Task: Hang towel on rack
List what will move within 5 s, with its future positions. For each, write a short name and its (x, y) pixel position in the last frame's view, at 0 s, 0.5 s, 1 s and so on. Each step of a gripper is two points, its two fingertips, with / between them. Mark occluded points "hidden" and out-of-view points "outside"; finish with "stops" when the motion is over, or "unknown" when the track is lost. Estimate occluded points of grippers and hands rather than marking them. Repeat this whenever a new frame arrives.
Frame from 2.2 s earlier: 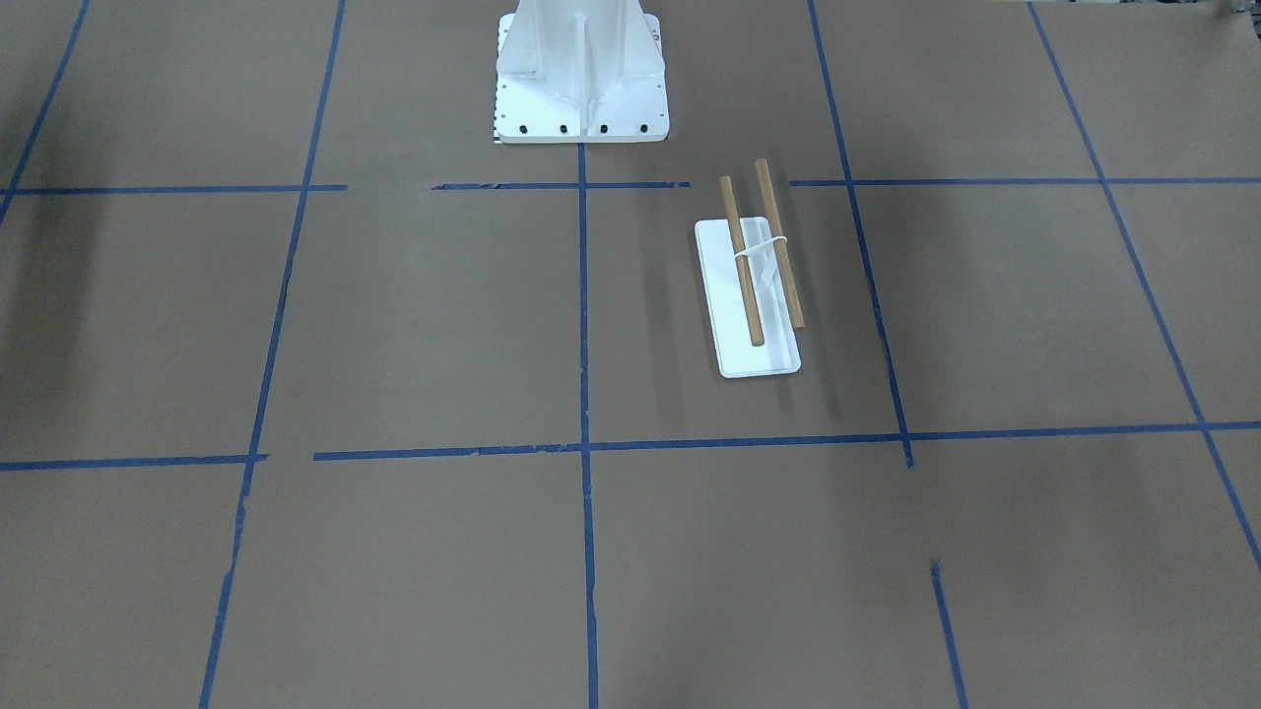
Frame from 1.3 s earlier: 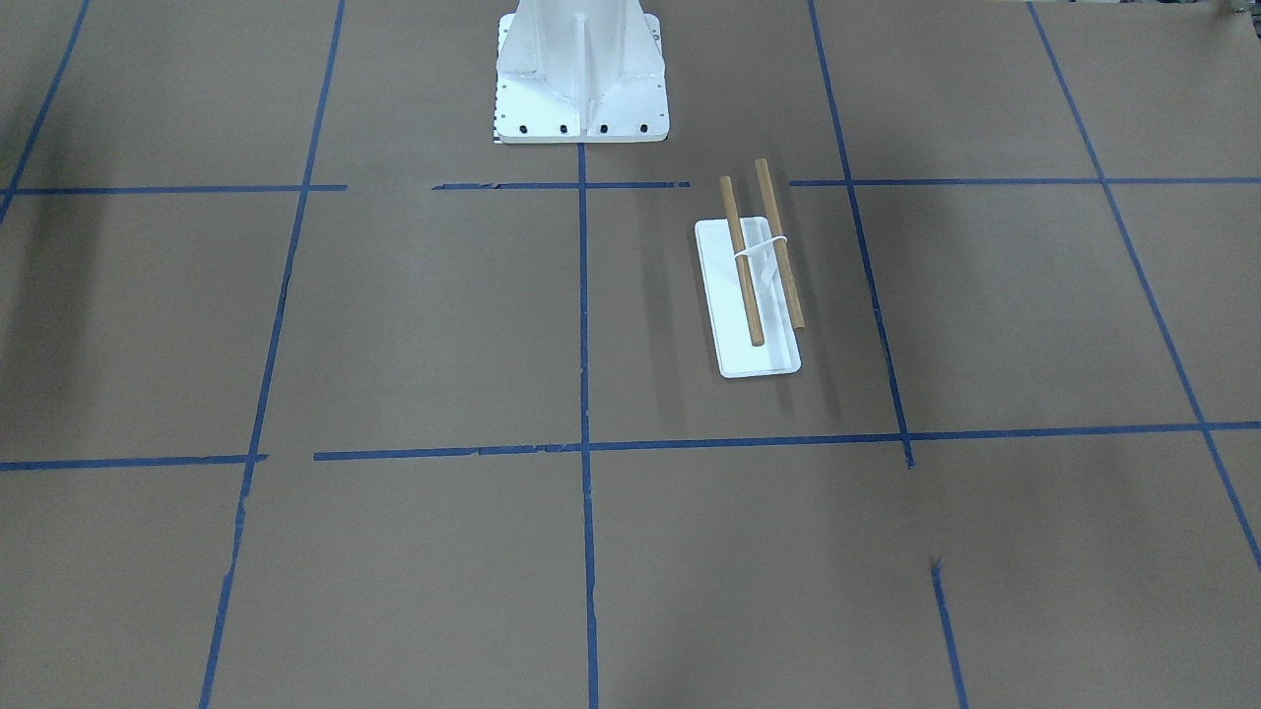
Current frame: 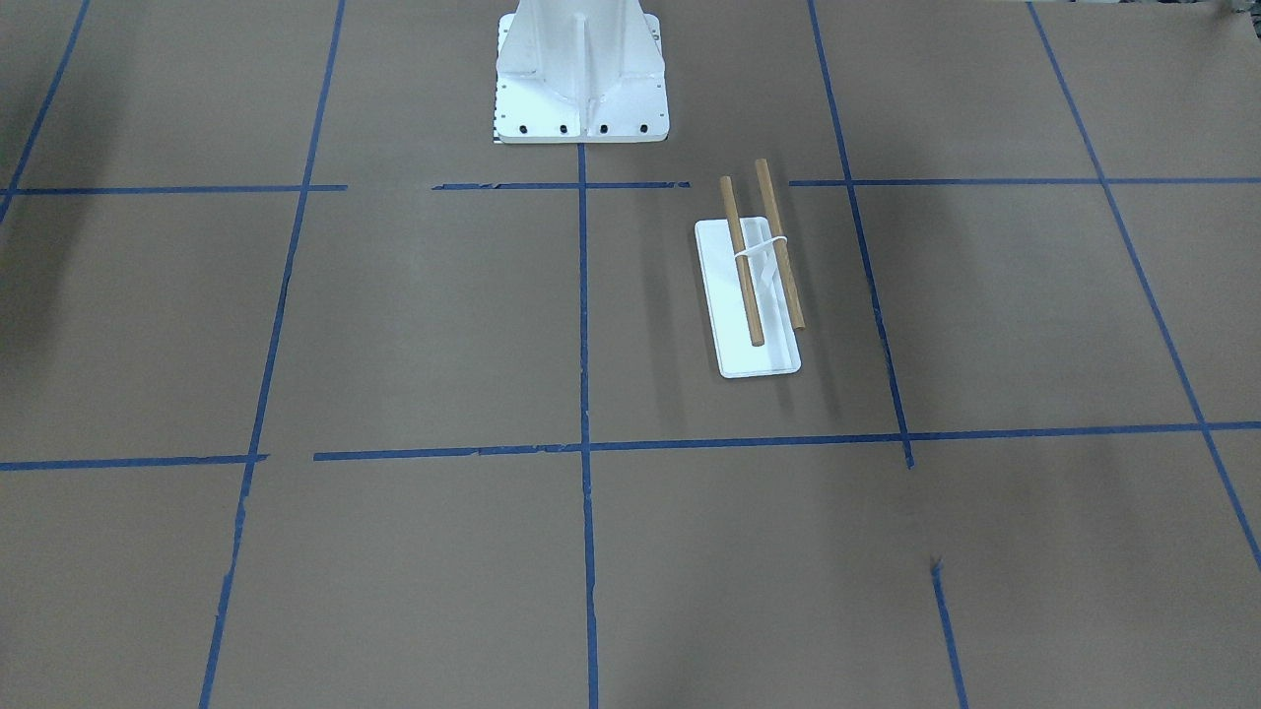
purple towel: hidden hidden hidden hidden hidden hidden hidden (282, 276) (361, 260) (460, 240) (500, 235)
robot's left gripper: outside outside outside outside outside outside/(1242, 255) outside/(1224, 290) (1233, 330)/(1154, 316) (1037, 312)/(981, 308) (880, 265)/(834, 271) (753, 219)/(708, 241)
robot's right gripper: outside outside outside outside outside outside outside (176, 224)/(174, 224) (361, 174)/(359, 174) (458, 161)/(456, 160) (540, 145)/(538, 145)

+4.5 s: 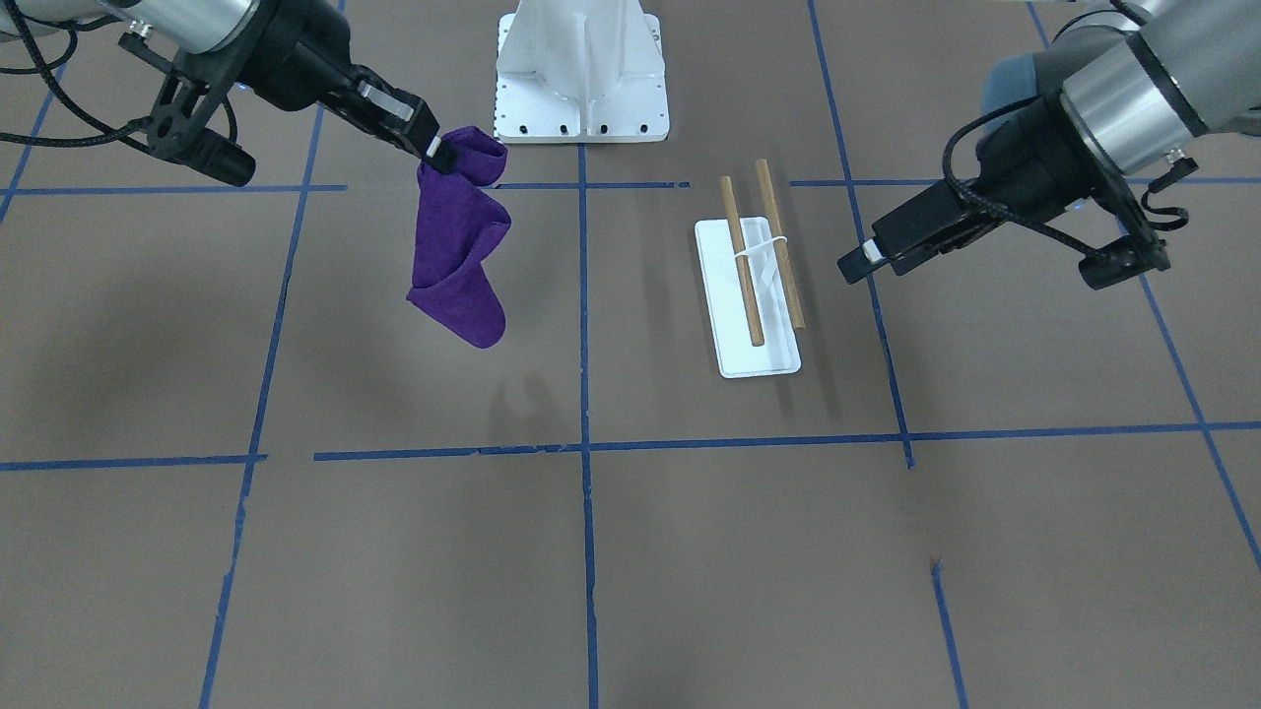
purple towel: (457, 240) (497, 235) (537, 230) (577, 225) (586, 225) (587, 222) (587, 219) (599, 251) (626, 281) (703, 275) (780, 270)
robot's left gripper: (892, 268)/(846, 272) (762, 223)/(717, 244) (680, 196)/(633, 221) (660, 191)/(613, 215) (643, 196)/(611, 213) (625, 199)/(611, 206) (619, 201)/(617, 201) (620, 201)/(618, 201) (638, 193)/(637, 194) (759, 195)/(758, 195) (892, 220)/(891, 220)
robot's right gripper: (451, 162)/(449, 162) (534, 146)/(531, 146) (592, 143)/(590, 143) (604, 137)/(602, 137) (605, 133)/(603, 133) (605, 132)/(603, 132) (604, 130)/(602, 130) (576, 129)/(537, 127) (469, 166)/(414, 160) (413, 202)/(360, 193) (397, 212)/(345, 202)

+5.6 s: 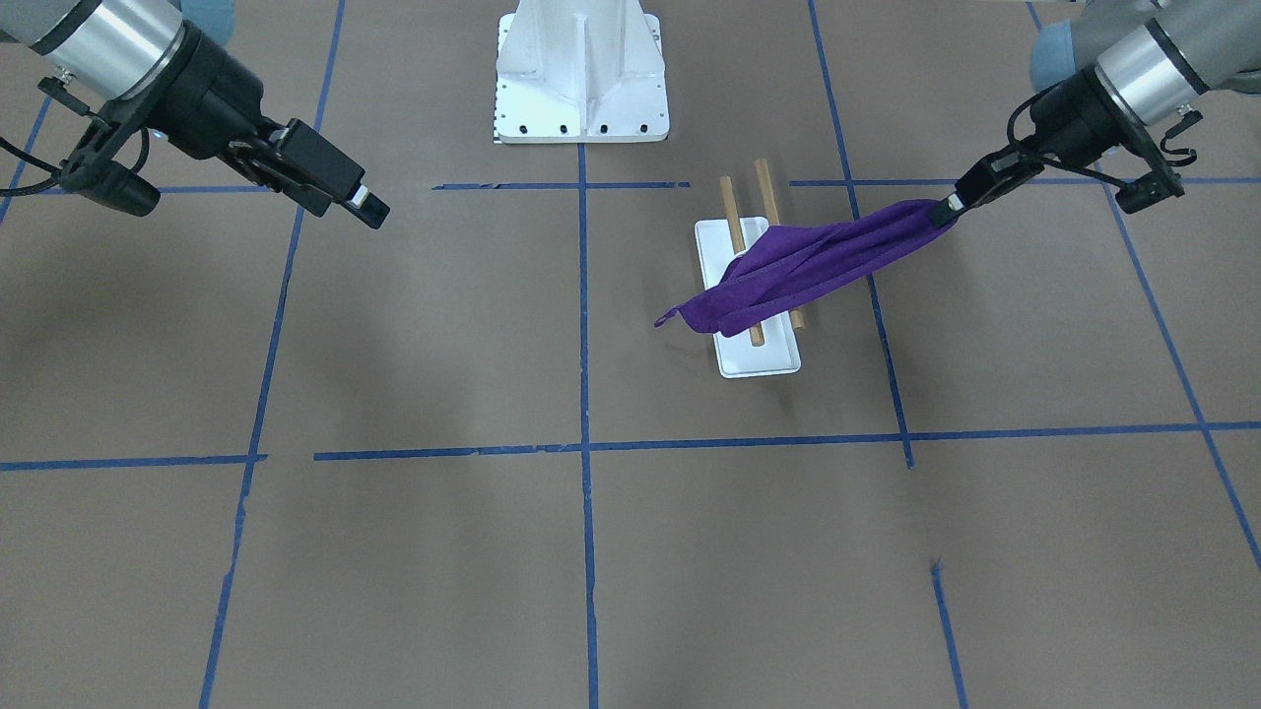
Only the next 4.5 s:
purple towel: (804, 266) (782, 278) (761, 289) stops
robot's left gripper: (931, 222)/(930, 222) (942, 236)/(926, 240) (1002, 260)/(966, 260) (1152, 319)/(1094, 300) outside/(1232, 316) outside outside/(1252, 252) outside outside outside
robot's right gripper: (383, 219)/(330, 210) (372, 224)/(320, 214) (264, 266)/(211, 258) (33, 322)/outside outside outside stops

